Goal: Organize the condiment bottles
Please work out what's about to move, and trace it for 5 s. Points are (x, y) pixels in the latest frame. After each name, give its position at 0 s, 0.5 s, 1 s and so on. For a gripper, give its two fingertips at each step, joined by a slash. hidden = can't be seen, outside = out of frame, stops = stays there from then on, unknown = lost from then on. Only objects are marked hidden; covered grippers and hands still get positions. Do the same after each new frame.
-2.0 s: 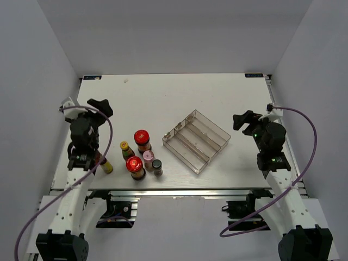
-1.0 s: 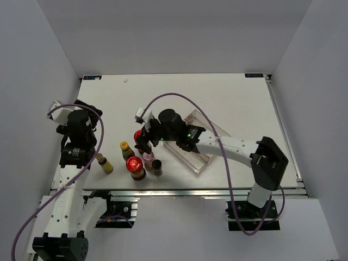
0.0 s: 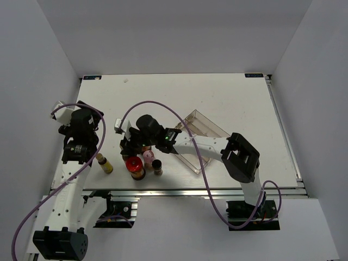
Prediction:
yellow-capped sauce bottle: (127, 152) (142, 136) (184, 96) (204, 111) (203, 114) (197, 116) (194, 117) stops
robot's left gripper: (81, 125)/(93, 109) (80, 125)/(91, 109) (81, 126)/(93, 110) (84, 126)/(96, 110) (86, 125)/(98, 109) (89, 123)/(101, 108) (92, 122)/(104, 108) (95, 123)/(106, 108) (84, 144)/(98, 128) (88, 168)/(104, 155) (93, 164)/(104, 156)
robot's right gripper: (120, 153)/(122, 145) (121, 130)/(124, 123) (183, 86)/(189, 81) (202, 102)/(209, 99) (199, 103)/(206, 100) (192, 109)/(198, 106) (189, 108)/(197, 103) (189, 106)/(202, 96) (191, 104)/(206, 95) (197, 108)/(212, 100) (200, 110)/(216, 103)

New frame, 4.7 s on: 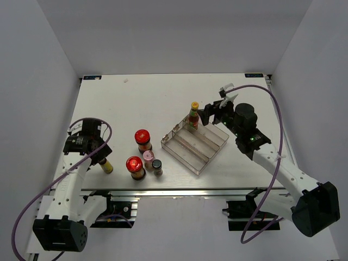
small yellow-label bottle: (105, 164) (104, 165) (105, 152) (111, 129) (133, 107) (171, 111) (204, 121) (210, 121) (209, 123) (208, 127) (208, 128)
robot's left gripper: (89, 167)/(104, 156) (96, 162)/(102, 157) (94, 154)/(100, 150) (99, 127)/(105, 123) (121, 105)/(127, 102) (161, 103)/(168, 103) (201, 113)/(207, 117) (210, 113)/(215, 118) (207, 113)/(212, 117) (206, 120)/(211, 124) (207, 119)/(212, 124)
robot's right gripper: (198, 110)/(213, 102) (200, 110)/(216, 103) (201, 112)/(216, 105) (210, 108)/(228, 105) (217, 105)/(236, 105) (227, 104)/(246, 106) (239, 110)/(258, 115) (249, 115)/(268, 123) (249, 118)/(267, 125) stops

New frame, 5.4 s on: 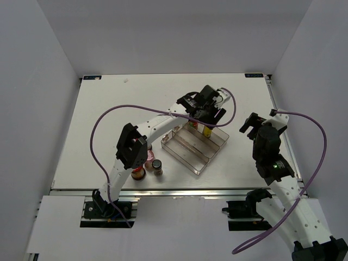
red-lidded jar: (143, 141) (143, 141) (143, 141) (143, 141) (143, 141) (144, 141) (148, 138) (173, 117) (180, 119) (182, 123) (183, 128)
robot's left gripper: (205, 118)/(215, 126) (203, 120)/(216, 132) (172, 116)/(190, 124) (112, 130)/(128, 119) (95, 144)/(109, 129) (94, 145)/(108, 130) (95, 145)/(110, 131) (98, 144)/(113, 130) (100, 143)/(115, 130) (101, 143)/(116, 130) (103, 143)/(119, 131)
robot's right gripper: (248, 119)/(266, 126) (242, 119)/(260, 124) (221, 116)/(239, 112) (158, 137)/(167, 122) (132, 141)/(142, 127) (136, 143)/(144, 133) (140, 139)/(150, 129) (167, 115)/(180, 107) (174, 117)/(187, 110) (175, 122)/(187, 115) (175, 126)/(188, 120)

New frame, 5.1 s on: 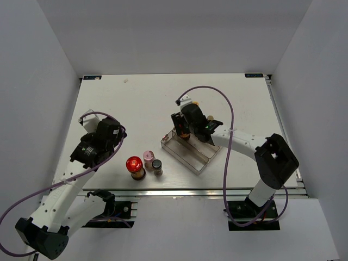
red-lidded jar: (136, 168) (136, 168) (136, 168) (136, 168) (136, 168) (135, 169) (138, 165) (154, 147) (182, 130) (194, 134) (205, 139)
robot's right gripper: (176, 127)/(188, 121) (173, 121)/(189, 115) (167, 122)/(181, 112) (143, 164)/(145, 146) (134, 172)/(135, 154) (131, 174)/(131, 159) (132, 173)/(133, 158) (143, 151)/(149, 135) (180, 125)/(193, 116) (198, 128)/(212, 122) (199, 132)/(213, 127)

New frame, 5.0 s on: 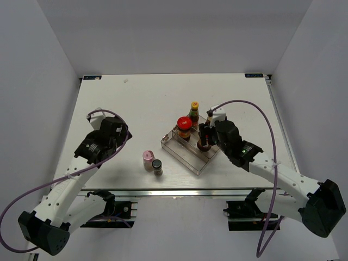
pink-capped shaker: (149, 160) (149, 160) (149, 160) (149, 160) (149, 160) (149, 160) (149, 159) (157, 139) (168, 134) (172, 136) (173, 138)
robot's left gripper: (109, 143)/(125, 132) (111, 142)/(128, 133) (114, 143)/(131, 134) (130, 147)/(147, 144) (139, 152)/(156, 151) (138, 155)/(157, 155) (143, 157)/(154, 157) (149, 134)/(160, 134) (162, 131)/(172, 131) (164, 136)/(174, 136) (160, 138)/(174, 139)
robot's right gripper: (199, 132)/(213, 127) (197, 136)/(210, 131) (195, 135)/(211, 130) (198, 129)/(215, 124) (208, 126)/(226, 123) (215, 128)/(234, 127) (217, 129)/(236, 128) (218, 129)/(237, 128) (220, 130)/(240, 129) stops

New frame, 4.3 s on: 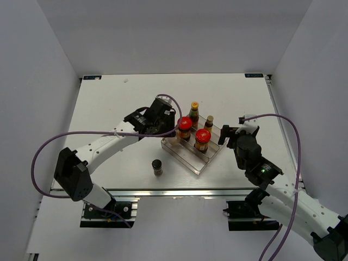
black-capped spice jar: (157, 167) (157, 167) (157, 167) (157, 167) (157, 167) (157, 166) (172, 157) (187, 153) stops
robot's left gripper: (164, 133)/(174, 134) (161, 137)/(174, 138) (159, 136)/(175, 137) (153, 140)/(171, 140) (144, 163)/(161, 164) (151, 166)/(160, 167) (171, 150)/(180, 152) (183, 149)/(192, 153) (184, 151)/(193, 156) (183, 152)/(192, 157) (179, 151)/(194, 158)

